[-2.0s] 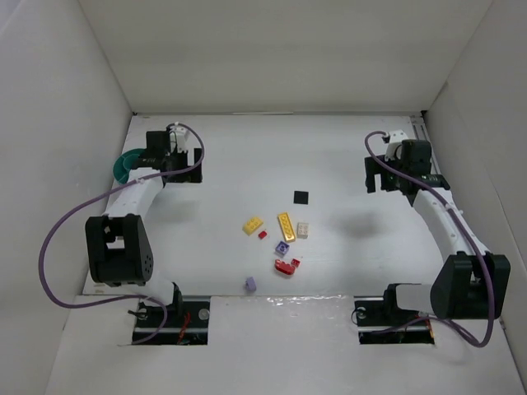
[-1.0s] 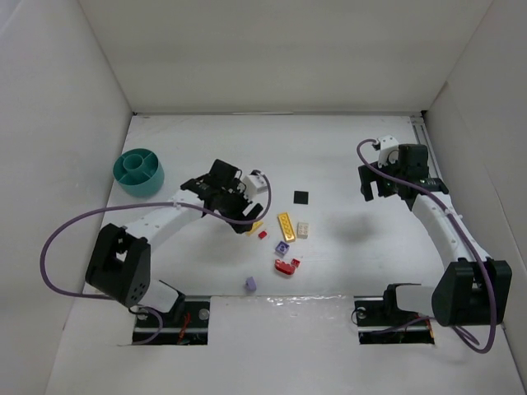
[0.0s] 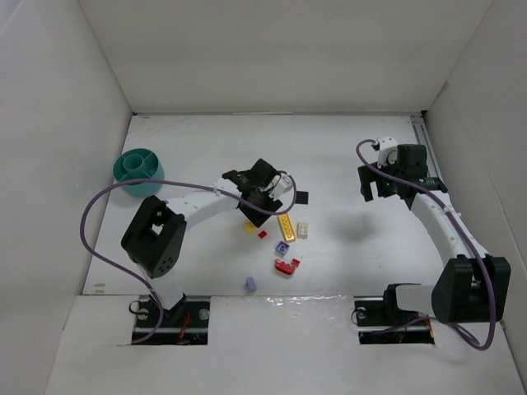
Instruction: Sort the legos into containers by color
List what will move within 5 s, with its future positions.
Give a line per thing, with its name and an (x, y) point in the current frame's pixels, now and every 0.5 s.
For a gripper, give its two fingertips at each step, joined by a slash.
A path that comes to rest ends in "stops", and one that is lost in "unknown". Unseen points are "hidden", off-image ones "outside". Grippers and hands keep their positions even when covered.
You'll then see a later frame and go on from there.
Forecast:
short yellow lego brick: (253, 225) (253, 225) (253, 225) (253, 225) (251, 224) hidden hidden (129, 175) (134, 169) (133, 172) hidden
robot's left gripper: (251, 213)/(261, 224) (250, 215)/(259, 225) (254, 213)/(262, 223) (250, 222)/(258, 231) (252, 223)/(257, 229) (224, 178)/(231, 182) (157, 165)/(167, 166) (119, 169)/(129, 168) (129, 168)/(138, 167) (126, 171)/(135, 170) (120, 165)/(130, 164)
robot's right gripper: (362, 191)/(387, 182) (362, 191)/(387, 182) (362, 191)/(387, 182) (362, 193)/(387, 184) (362, 193)/(386, 184) (359, 180)/(384, 171) (338, 175)/(360, 163) (336, 173)/(359, 162) (335, 168)/(358, 158) stops

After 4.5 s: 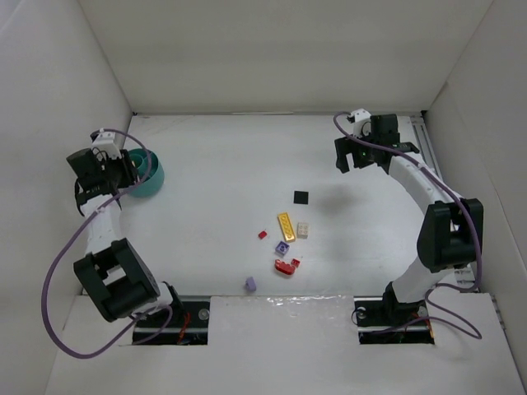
short yellow lego brick: (133, 172) hidden hidden hidden hidden (142, 181) hidden hidden hidden hidden hidden
robot's left gripper: (126, 171)/(135, 170) (120, 165)/(130, 164) (125, 168)/(134, 166) (128, 170)/(137, 168) (126, 168)/(143, 166) (205, 135)/(210, 151) (265, 171)/(258, 185) (226, 152)/(234, 162) (183, 144)/(200, 150) (176, 145)/(196, 151) (173, 146)/(193, 152)
robot's right gripper: (338, 165)/(360, 156) (335, 166)/(357, 158) (335, 166)/(357, 158) (334, 166)/(356, 159) (333, 166)/(355, 158) (348, 167)/(370, 161) (374, 173)/(397, 171) (317, 203)/(335, 193) (279, 223)/(295, 214) (279, 230)/(294, 222) (284, 237)/(296, 231)

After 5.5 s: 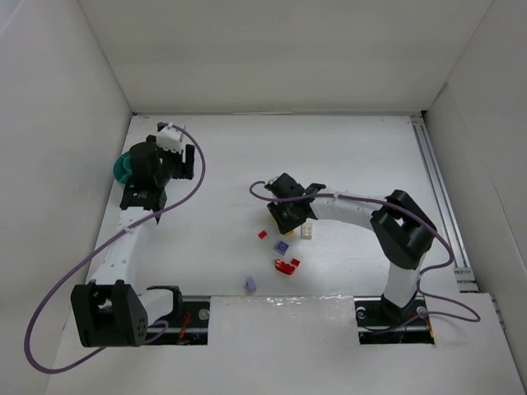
long yellow lego plate: (282, 224) hidden (272, 167) (263, 183) (258, 183) (253, 183) (247, 181) (178, 171) (115, 160) (116, 160) (125, 167)
robot's left gripper: (171, 152)/(193, 158) (201, 167)/(217, 172) (227, 168)/(236, 171) (234, 173)/(239, 176) (240, 176)/(245, 179) (245, 176)/(248, 179) (244, 176)/(245, 177) (182, 162)/(185, 163) (112, 157)/(117, 158) (111, 157)/(115, 160) (125, 163)/(128, 167)
robot's right gripper: (283, 230)/(290, 226) (283, 192)/(290, 186) (274, 177)/(280, 169) (267, 188)/(272, 179) (261, 191)/(265, 181) (258, 192)/(262, 182) (257, 197)/(269, 170) (303, 177)/(323, 159) (299, 164)/(320, 149) (293, 162)/(313, 148) (292, 162)/(312, 148)

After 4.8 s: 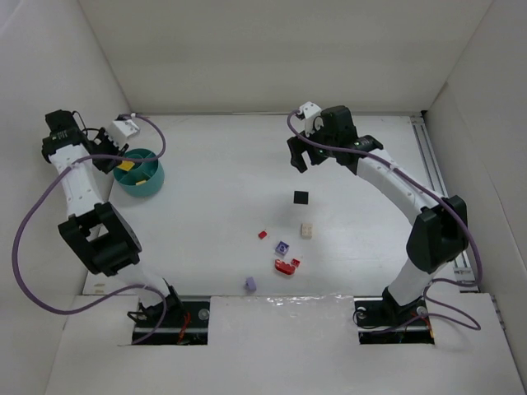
long yellow lego plate: (121, 163) (129, 171) (130, 173) (129, 171) (134, 174) (137, 175) hidden hidden hidden hidden hidden
robot's left gripper: (119, 158)/(122, 162) (130, 169)/(132, 172) (126, 164)/(128, 168) (123, 166)/(126, 170) (127, 157)/(135, 171) (142, 121)/(165, 144) (153, 151)/(178, 166) (150, 159)/(177, 174) (151, 157)/(178, 173) (150, 154)/(177, 170) (153, 159)/(179, 171)
robot's right gripper: (292, 162)/(312, 148) (292, 162)/(312, 148) (290, 164)/(309, 150) (288, 164)/(308, 149) (288, 164)/(307, 150) (305, 226)/(313, 204) (287, 268)/(289, 248) (280, 280)/(286, 264) (286, 284)/(292, 266) (288, 284)/(291, 273) (280, 257)/(284, 248)

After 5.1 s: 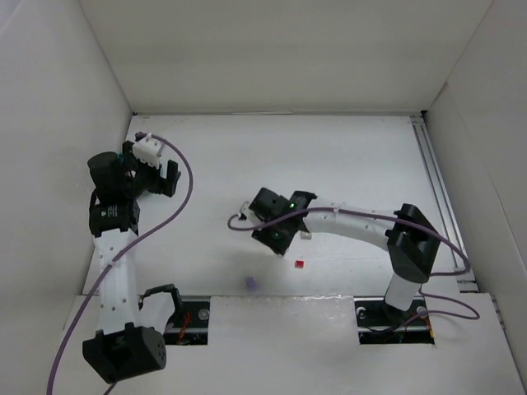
curved red lego piece: hidden (263, 164) (242, 166) hidden hidden hidden (194, 151) (156, 152) (132, 155) (144, 161) (149, 164)
robot's left gripper: (153, 159)/(179, 171) (176, 155)/(195, 164) (207, 153)/(214, 156) (225, 150)/(231, 154) (230, 156)/(234, 158) (235, 159)/(237, 161) (226, 158)/(228, 159) (154, 136)/(159, 137) (132, 148)/(137, 149) (144, 156)/(149, 157) (146, 149)/(151, 150)
robot's right gripper: (277, 248)/(282, 240) (265, 171)/(272, 163) (244, 171)/(250, 161) (237, 175)/(241, 165) (238, 174)/(242, 163) (238, 174)/(242, 164) (246, 186)/(258, 161) (284, 178)/(300, 158) (281, 182)/(296, 162) (278, 184)/(292, 165) (277, 186)/(291, 166)

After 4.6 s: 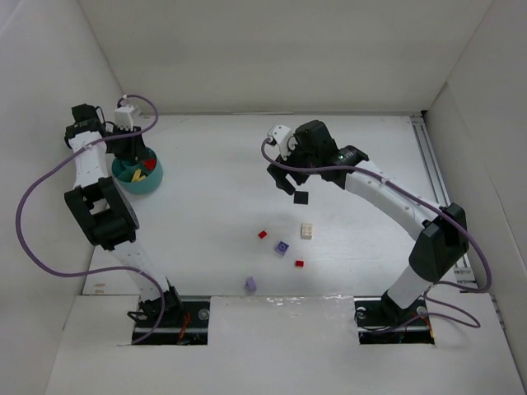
tiny red lego brick: (263, 235) (263, 235) (263, 235) (263, 235) (263, 235) hidden hidden hidden hidden hidden (231, 175)
robot's left gripper: (147, 156)/(151, 157) (144, 149)/(150, 150) (143, 144)/(155, 146) (145, 116)/(164, 125) (156, 130)/(172, 139) (157, 133)/(172, 142) (157, 134)/(173, 143) (157, 134)/(173, 143) (163, 162)/(174, 166) (200, 185)/(206, 185) (216, 169)/(220, 168)
robot's right gripper: (277, 185)/(291, 165) (276, 186)/(290, 166) (279, 192)/(291, 174) (275, 240)/(278, 220) (265, 226)/(260, 214) (266, 237)/(258, 227) (267, 241)/(258, 231) (263, 237)/(261, 235) (261, 221)/(260, 218) (240, 169)/(240, 165) (230, 178)/(231, 173)

